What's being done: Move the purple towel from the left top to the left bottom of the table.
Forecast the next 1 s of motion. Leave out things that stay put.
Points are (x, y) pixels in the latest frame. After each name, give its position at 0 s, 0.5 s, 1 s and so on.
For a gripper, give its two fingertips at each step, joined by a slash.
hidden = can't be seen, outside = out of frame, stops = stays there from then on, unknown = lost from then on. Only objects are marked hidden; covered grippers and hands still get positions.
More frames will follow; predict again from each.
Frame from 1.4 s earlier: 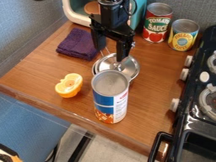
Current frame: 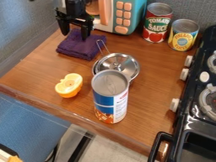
purple towel: (81, 44) (81, 44) (70, 51)
black robot gripper: (65, 35)/(84, 40) (69, 41)/(88, 45) (59, 47)/(75, 53)

